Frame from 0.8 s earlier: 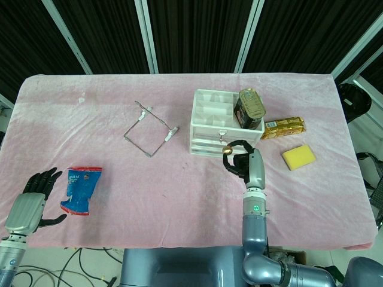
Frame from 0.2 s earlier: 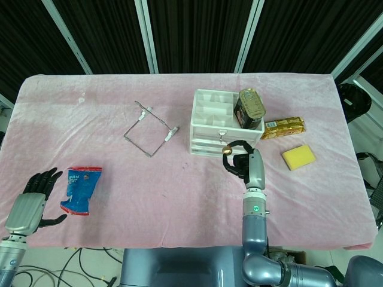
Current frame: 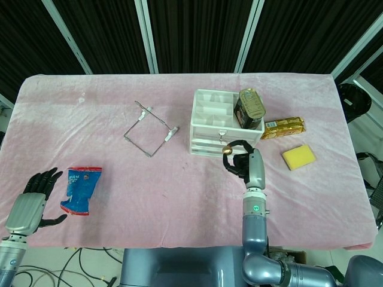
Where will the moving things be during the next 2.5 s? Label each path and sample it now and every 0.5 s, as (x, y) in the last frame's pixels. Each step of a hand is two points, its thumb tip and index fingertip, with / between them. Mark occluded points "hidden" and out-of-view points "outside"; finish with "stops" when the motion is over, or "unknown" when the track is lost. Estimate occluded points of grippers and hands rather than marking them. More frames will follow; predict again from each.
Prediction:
small golden bell on a string: (227, 149) (230, 148) (234, 151) (236, 153) (217, 152) (222, 154)
right robot hand: (225, 154)/(229, 145) (228, 152)/(232, 144) (234, 155)/(239, 143) (238, 163)/(247, 144) (243, 175)/(254, 149) (278, 210)/(284, 166)

